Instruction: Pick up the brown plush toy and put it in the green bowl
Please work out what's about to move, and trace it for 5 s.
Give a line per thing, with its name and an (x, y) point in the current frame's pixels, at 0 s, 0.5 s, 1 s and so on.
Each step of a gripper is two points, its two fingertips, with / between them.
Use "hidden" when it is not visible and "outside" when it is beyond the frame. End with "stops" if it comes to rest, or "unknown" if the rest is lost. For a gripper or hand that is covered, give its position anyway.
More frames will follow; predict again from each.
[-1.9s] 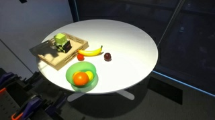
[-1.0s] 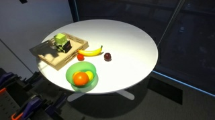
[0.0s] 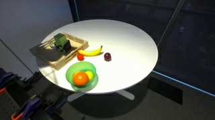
gripper: outside outside outside outside outside (90, 11)/(82, 4) (97, 22)/(88, 15) (97, 28)/(89, 21) (98, 28)/(89, 21) (98, 32)/(89, 24) (103, 42)/(95, 35)

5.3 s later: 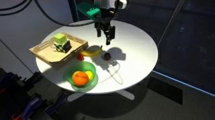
dark purple plum: (107, 56) (107, 56) (107, 56) (107, 56) (107, 56) (107, 56) (107, 56) (107, 56) (108, 56) (108, 55) (109, 52)
gripper: (107, 45)/(99, 37) (112, 44)/(104, 37) (113, 46)/(105, 40) (113, 51)/(105, 44) (113, 55)/(106, 49) (114, 57)/(107, 50) (113, 57)/(106, 50) (112, 58)/(105, 52) (111, 59)/(106, 55) (110, 58)/(106, 54) (112, 54)/(107, 50)

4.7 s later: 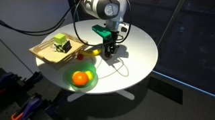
dark purple plum: (108, 55) (109, 50) (109, 46) (107, 44) (104, 44) (97, 46) (91, 49) (85, 54) (82, 58) (79, 61) (78, 64)
gripper: (110, 57)/(106, 53) (112, 52)/(108, 48) (112, 48)/(107, 44) (110, 46)/(105, 42) (107, 45)/(102, 42) (100, 47)/(95, 43) (93, 51)/(87, 47) (87, 56)/(82, 52) (84, 59)/(79, 55) (81, 62)/(76, 58) (80, 66)/(75, 61)

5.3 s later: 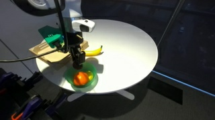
dark purple plum: (78, 65) (79, 68) (83, 68) stops
gripper: (80, 67)/(75, 62) (81, 69)/(75, 62) (82, 69)/(74, 60) (82, 66)/(74, 58) (82, 59)/(74, 51) (81, 53)/(72, 47) (76, 47)/(67, 41) (68, 40)/(58, 35) (61, 31)/(51, 27) (47, 25)/(37, 22) (39, 21)/(28, 18)

